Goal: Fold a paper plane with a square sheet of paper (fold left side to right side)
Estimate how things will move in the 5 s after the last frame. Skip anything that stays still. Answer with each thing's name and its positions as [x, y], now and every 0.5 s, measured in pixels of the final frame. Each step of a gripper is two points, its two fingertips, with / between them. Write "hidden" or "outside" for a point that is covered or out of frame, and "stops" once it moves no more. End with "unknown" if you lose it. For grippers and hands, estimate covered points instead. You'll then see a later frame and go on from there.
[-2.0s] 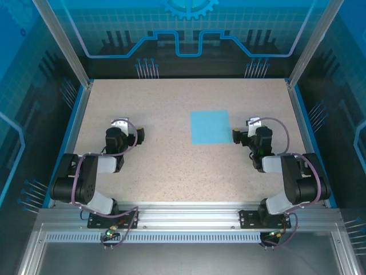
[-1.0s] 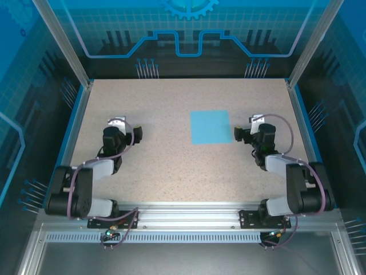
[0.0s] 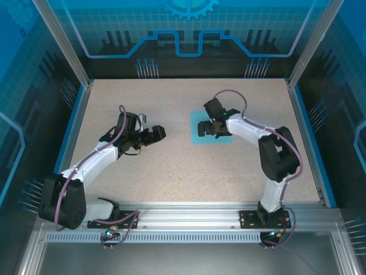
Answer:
light blue paper sheet: [211, 127] [211, 127] [205, 137] [198, 150] [198, 150] [198, 149] [197, 149] [194, 148] [194, 143] [198, 115] [194, 106]
robot's left gripper: [148, 141]/[164, 134] [149, 142]/[164, 135] [148, 143]/[163, 136] [150, 146]/[165, 138] [174, 152]/[183, 146] [180, 157]/[189, 152] [181, 157]/[189, 152] [180, 156]/[189, 152] [165, 139]/[176, 132] [167, 122]/[173, 113] [179, 118]/[183, 110]
robot's right gripper: [203, 132]/[222, 131] [199, 131]/[217, 131] [192, 146]/[210, 146] [185, 154]/[205, 153] [199, 152]/[219, 153] [200, 155]/[219, 157] [200, 156]/[217, 157] [196, 155]/[205, 156] [197, 148]/[201, 148] [200, 125]/[202, 125] [198, 114]/[199, 114]

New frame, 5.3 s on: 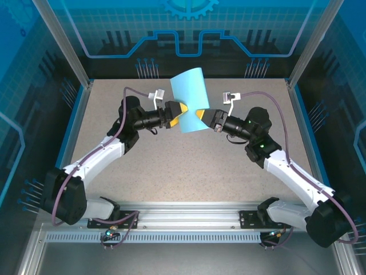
light blue paper sheet: [192, 101] [193, 109] [194, 115] [197, 120] [201, 131] [200, 140] [199, 149] [198, 156] stops
robot's left gripper: [183, 116]/[187, 109] [183, 115]/[184, 114] [184, 121]/[186, 119] [185, 122]/[185, 122] [184, 139]/[184, 139] [177, 156]/[177, 155] [177, 155]/[179, 155] [187, 153]/[195, 151] [193, 157]/[198, 155] stops
robot's right gripper: [197, 112]/[198, 112] [204, 119]/[206, 120] [207, 126]/[209, 127] [207, 127]/[210, 128] [214, 139]/[224, 141] [208, 155]/[211, 156] [204, 157]/[205, 158] [204, 159]/[206, 160] [203, 147]/[211, 150] [197, 149]/[203, 151] [201, 152]/[201, 152]

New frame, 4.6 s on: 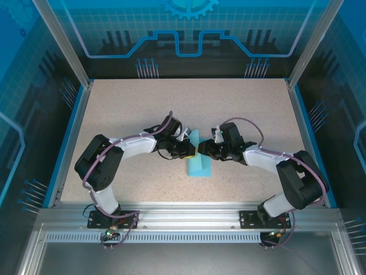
robot's left gripper: [194, 156]/[196, 155] [191, 156]/[195, 155] [186, 157]/[196, 155] [188, 160]/[197, 159] stops
robot's right gripper: [197, 150]/[202, 152] [202, 153]/[202, 153] [207, 156]/[207, 156] [208, 158]/[209, 158] [208, 158]/[211, 159] [215, 151]/[225, 154] [221, 153]/[231, 156] stops

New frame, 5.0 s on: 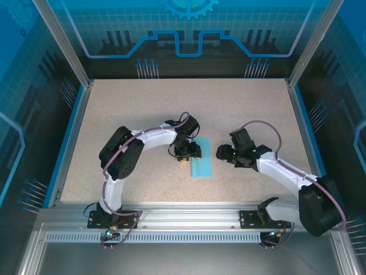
robot's left gripper: [188, 161]/[198, 159] [188, 161]/[198, 160] [188, 161]/[198, 160] [188, 161]/[198, 160] [188, 161]/[198, 160] [188, 161]/[198, 160] [188, 160]/[199, 159] [195, 153]/[198, 153] [199, 160]/[201, 160] [195, 163]/[196, 163] [190, 162]/[191, 162]
robot's right gripper: [220, 153]/[230, 157] [220, 154]/[230, 158] [220, 154]/[230, 158] [219, 154]/[229, 158] [214, 158]/[216, 159] [208, 159]/[208, 159] stops

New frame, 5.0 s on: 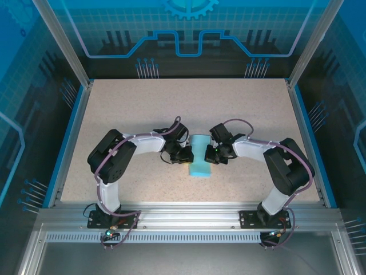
robot's left gripper: [190, 162]/[191, 162] [184, 159]/[185, 159] [196, 163]/[198, 163] [196, 164]/[198, 163] [196, 164]/[198, 163] [196, 164]/[198, 163] [193, 169]/[195, 169] [188, 176]/[190, 176] [190, 162]/[193, 162] [195, 164]/[197, 163] [195, 164]/[197, 164]
robot's right gripper: [208, 161]/[208, 161] [208, 161]/[208, 161] [208, 161]/[208, 161] [208, 154]/[208, 154] [200, 145]/[200, 145] [201, 147]/[201, 147] [201, 147]/[201, 147] [201, 147]/[201, 147] [201, 147]/[201, 147] [201, 146]/[201, 146] [204, 138]/[205, 138]

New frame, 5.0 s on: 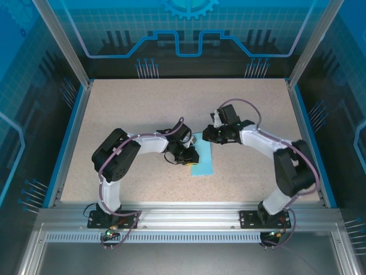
robot's left gripper: [195, 164]/[197, 164] [195, 164]/[198, 164] [195, 164]/[198, 163] [197, 161]/[199, 161] [198, 157]/[199, 157] [196, 156]/[197, 156] [196, 156]/[197, 156] [194, 154]/[196, 154] [194, 148]/[195, 147] [193, 145]/[194, 145] [193, 150]/[195, 150]
robot's right gripper: [204, 137]/[205, 138] [206, 167]/[206, 167] [207, 170]/[207, 170] stops

